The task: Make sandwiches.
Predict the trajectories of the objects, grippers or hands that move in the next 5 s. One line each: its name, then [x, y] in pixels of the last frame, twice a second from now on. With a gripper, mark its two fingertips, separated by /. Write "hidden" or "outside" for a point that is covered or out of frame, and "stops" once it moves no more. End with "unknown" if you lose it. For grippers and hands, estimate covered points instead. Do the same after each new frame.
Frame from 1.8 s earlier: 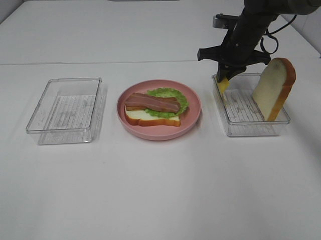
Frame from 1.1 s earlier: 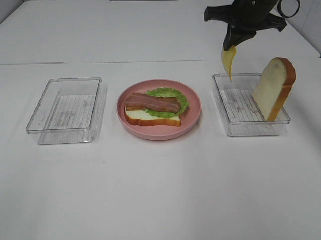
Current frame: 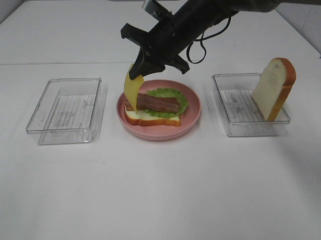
yellow cheese slice: [133, 88] [143, 98] [151, 104] [152, 107] stops
white bread slice: [274, 89] [274, 89] [274, 89] [274, 89] [274, 89] [274, 89] [274, 89] [274, 89] [274, 76] [233, 52] [168, 54]
black robot gripper: [131, 79]/[134, 77] [146, 89]/[149, 87] [151, 91]/[165, 91] [160, 66]/[189, 67] [238, 34]/[272, 36] [277, 45]/[313, 43] [268, 67]/[301, 64] [272, 78]/[292, 72] [274, 63]/[290, 57] [238, 36]/[254, 34] [176, 39]/[191, 42]

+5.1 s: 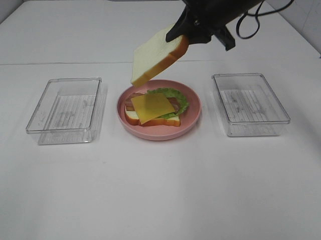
white bread slice: [159, 56] [146, 74] [146, 88] [150, 99] [151, 101] stops
black robot gripper: [168, 41]/[183, 44] [159, 63]/[171, 70] [156, 76]/[170, 85] [154, 72]/[181, 93] [179, 69]/[211, 82] [240, 68]/[281, 65] outside outside outside outside outside

